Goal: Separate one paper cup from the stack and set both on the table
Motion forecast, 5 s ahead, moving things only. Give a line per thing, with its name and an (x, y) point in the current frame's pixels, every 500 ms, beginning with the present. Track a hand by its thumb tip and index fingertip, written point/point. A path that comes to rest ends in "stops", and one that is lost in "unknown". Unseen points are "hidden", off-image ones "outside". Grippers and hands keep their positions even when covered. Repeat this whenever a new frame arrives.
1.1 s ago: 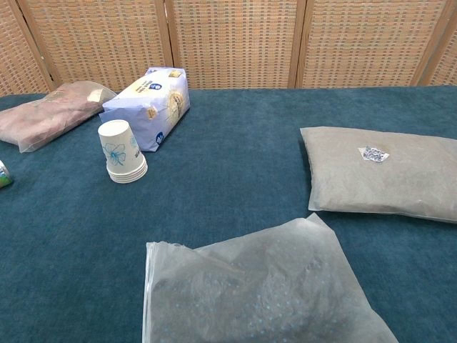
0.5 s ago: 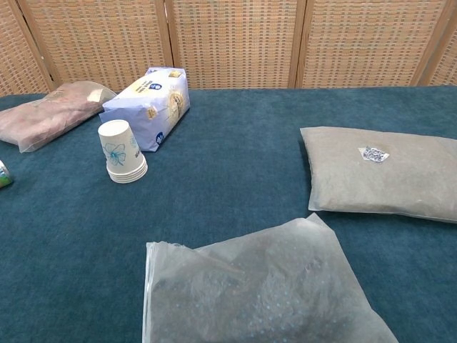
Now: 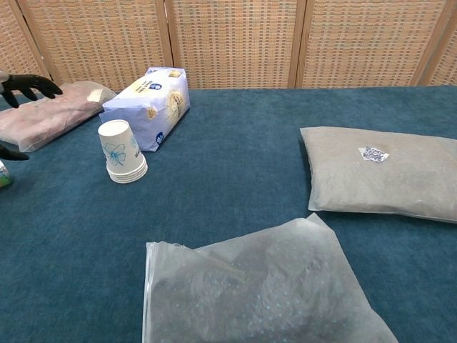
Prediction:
white paper cup with blue flower: (121, 149) (121, 149) (122, 148) (125, 146) (127, 131) (146, 92) (207, 75) (267, 75) (303, 78) (315, 76) (315, 74)
paper cup stack with green flower: (124, 155) (124, 155) (124, 155) (127, 153) (132, 138) (159, 100) (225, 78) (287, 77) (322, 80) (334, 77) (334, 74)
left robot hand: (28, 158)/(61, 93) (83, 155)/(111, 109) (102, 159)/(122, 122) (115, 153)/(130, 123) (119, 138)/(127, 107) (136, 98)/(136, 70) (195, 76)/(192, 63) (258, 76)/(252, 65) (294, 78)/(285, 69) (307, 75)/(298, 67) (308, 76)/(298, 68)
right robot hand: outside outside outside outside outside outside outside (419, 65)/(386, 9) (380, 75)/(351, 30) (373, 69)/(354, 34) (362, 62)/(344, 42)

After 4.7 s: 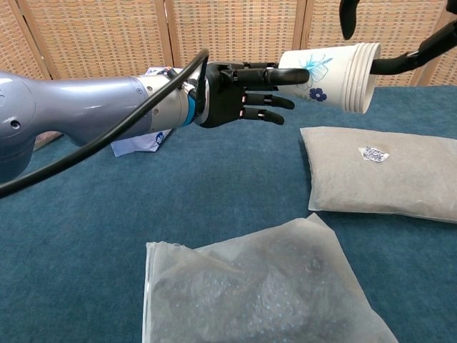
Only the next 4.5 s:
white paper cup with blue flower: (316, 76) (314, 74) (314, 70) (313, 69) (254, 70) (166, 71) (109, 119) (112, 152) (127, 165) (127, 165)
paper cup stack with green flower: (336, 77) (333, 72) (334, 66) (337, 64) (403, 71) (438, 111) (448, 164) (456, 175) (456, 170) (443, 232)
left robot hand: (308, 76)/(298, 67) (308, 76)/(298, 68) (307, 76)/(297, 68) (305, 76)/(296, 68) (244, 71)/(237, 60) (156, 74)/(154, 49) (98, 122)/(111, 95) (102, 154)/(114, 129) (97, 144)/(114, 104) (18, 86)/(31, 26)
right robot hand: (366, 67)/(347, 38) (359, 58)/(342, 44) (360, 51)/(344, 45) (363, 49)/(348, 44) (420, 44)/(402, 41) (451, 84)/(435, 84) (453, 147)/(437, 146) (451, 162)/(433, 161) (448, 119)/(373, 112) outside

